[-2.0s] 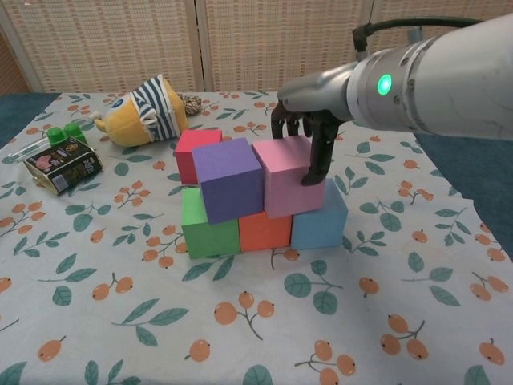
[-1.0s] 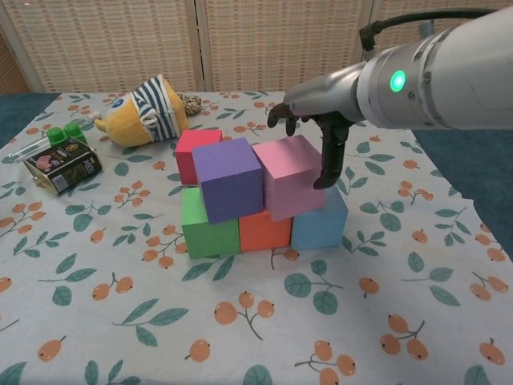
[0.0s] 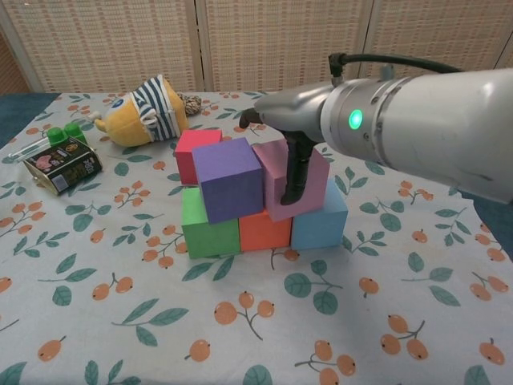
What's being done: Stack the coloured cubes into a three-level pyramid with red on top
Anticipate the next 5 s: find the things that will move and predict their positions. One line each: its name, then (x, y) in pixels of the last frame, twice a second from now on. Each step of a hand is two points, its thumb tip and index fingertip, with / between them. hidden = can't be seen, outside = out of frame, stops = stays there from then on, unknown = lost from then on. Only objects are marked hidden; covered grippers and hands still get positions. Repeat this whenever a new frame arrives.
right robot hand: (284, 201)/(243, 126) (276, 200)/(239, 123) (282, 198)/(247, 123) (286, 194)/(258, 128) (284, 194)/(265, 139) (280, 193)/(262, 139) (280, 193)/(248, 121) (286, 195)/(248, 117) (308, 177)/(268, 98) (330, 181)/(295, 116) (347, 205)/(323, 165)

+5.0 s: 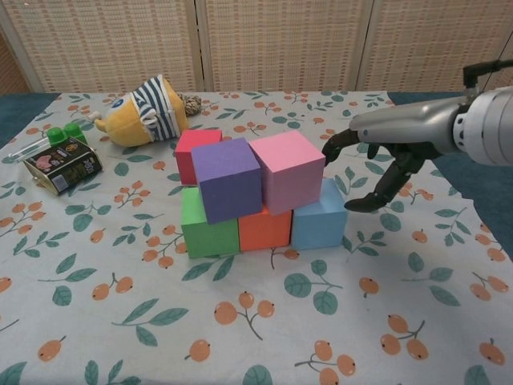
red cube: (200, 156) (200, 156) (200, 156) (200, 156) (200, 156) (200, 156) (200, 156) (200, 156) (200, 156) (195, 154) (189, 143)
left robot hand: outside outside outside outside outside (6, 150)/(40, 77) (113, 131)/(148, 69) (196, 143)/(225, 89) (197, 164)/(231, 117) (196, 167)/(220, 124) (190, 154)/(211, 120)
right robot hand: (347, 205)/(323, 165) (338, 221)/(321, 176) (337, 226)/(316, 184) (341, 228)/(317, 190) (381, 195)/(353, 157) (480, 114)/(474, 105) outside outside outside outside outside

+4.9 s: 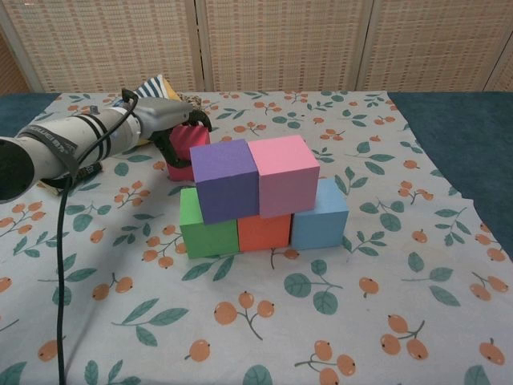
red cube: (188, 152) (192, 107) (188, 46) (235, 71) (245, 92) (244, 114) (244, 124) (244, 124) stops
left robot hand: (189, 163)/(210, 131) (191, 117)/(217, 79) (180, 55)/(216, 4) (228, 79)/(269, 28) (245, 100)/(280, 53) (246, 124)/(280, 77) (246, 136)/(284, 82) (246, 137)/(288, 73) (245, 138)/(291, 71) (250, 136)/(298, 69) (195, 99)/(242, 26)

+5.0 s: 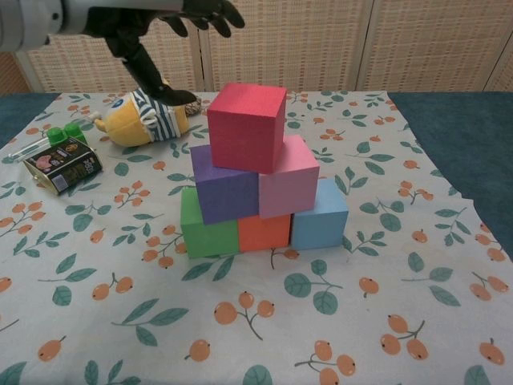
red cube: (247, 128) (247, 128) (247, 128) (247, 128) (247, 127) (246, 127) (243, 125) (243, 120) (251, 114) (257, 123) (256, 128)
left robot hand: (195, 99)/(242, 26) (19, 91)/(36, 0) outside outside outside outside outside outside outside outside outside
right robot hand: outside (479, 34)/(484, 10) (384, 52)/(371, 5) (290, 80)/(284, 29) (250, 112)/(258, 61) (249, 120)/(259, 81) (245, 121)/(257, 88) (248, 118)/(255, 81) (261, 112)/(256, 72) (268, 121)/(260, 81) (267, 126)/(257, 84)

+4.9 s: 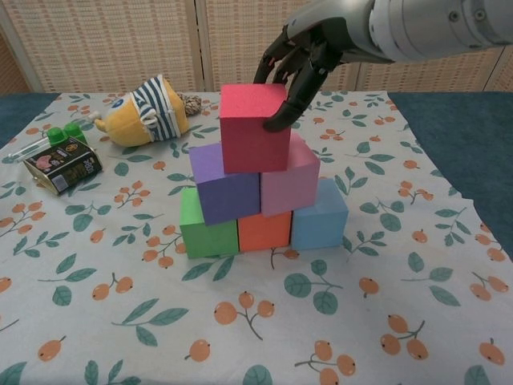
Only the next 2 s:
red cube: (255, 128) (258, 127) (262, 125) (269, 127) (272, 129)
right robot hand: (266, 126)/(257, 87) (270, 125)/(256, 76) (274, 119)/(256, 68) (283, 128)/(260, 75) (298, 119)/(269, 56)

